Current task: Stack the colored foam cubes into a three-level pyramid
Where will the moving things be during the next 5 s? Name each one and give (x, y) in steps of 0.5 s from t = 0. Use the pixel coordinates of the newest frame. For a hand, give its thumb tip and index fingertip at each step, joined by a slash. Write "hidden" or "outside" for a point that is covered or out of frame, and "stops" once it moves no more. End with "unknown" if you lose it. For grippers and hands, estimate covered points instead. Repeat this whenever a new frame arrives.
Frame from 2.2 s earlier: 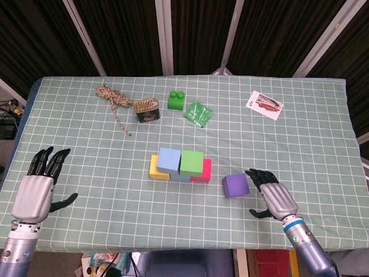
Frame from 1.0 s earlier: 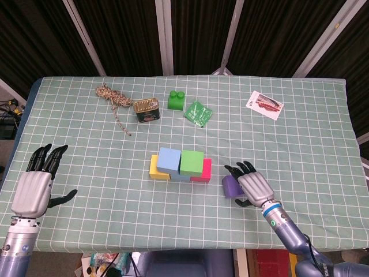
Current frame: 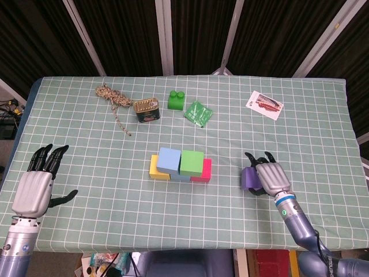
purple foam cube: (254, 178) (272, 174) (274, 177) (274, 177) (274, 177) (274, 178) (273, 178) (274, 161) (264, 142) (228, 146) (193, 150)
right robot hand: (250, 189)/(246, 154) (266, 182)/(268, 148) (270, 185)/(273, 151) (274, 188)/(274, 154) (277, 189)/(274, 155) (277, 190)/(274, 155) (276, 188)/(273, 154) (277, 172)/(274, 135) (267, 156)/(263, 113) (232, 160)/(221, 117) (197, 164)/(183, 122)

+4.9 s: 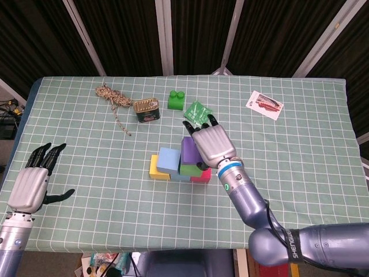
purple foam cube: (194, 151) (190, 150) (187, 151) (182, 153) (178, 154) (177, 153) (176, 153) (178, 153) (177, 154) (178, 155) (180, 155)
left robot hand: (74, 190)/(65, 145) (69, 187)/(59, 141) stops
right robot hand: (198, 164)/(184, 122) (192, 164)/(180, 121) (190, 164)/(180, 122) (184, 166)/(176, 124) (180, 167)/(173, 125) (179, 167)/(172, 124) (179, 166)/(172, 123) (181, 166)/(173, 123) (179, 167)/(170, 125) (181, 167)/(171, 125) (183, 167)/(173, 126)

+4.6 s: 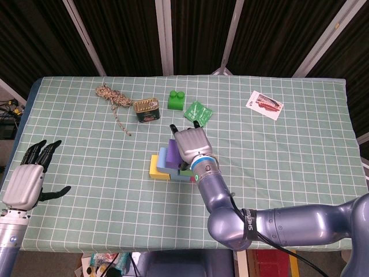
left robot hand: (70, 188)/(61, 141) (70, 188)/(61, 142) (70, 188)/(61, 142) (71, 188)/(61, 142) (71, 188)/(62, 142) (71, 188)/(62, 142) (70, 188)/(61, 142) (70, 188)/(61, 141) (70, 188)/(61, 141) (66, 186)/(56, 140) (63, 184)/(51, 140)
right robot hand: (181, 167)/(171, 125) (183, 167)/(174, 126) (184, 167)/(175, 126) (184, 168)/(175, 126) (185, 169)/(175, 127) (185, 169)/(176, 127) (186, 170)/(176, 129) (185, 173)/(174, 130) (194, 169)/(183, 123) (237, 157)/(235, 110) (271, 156)/(278, 109)

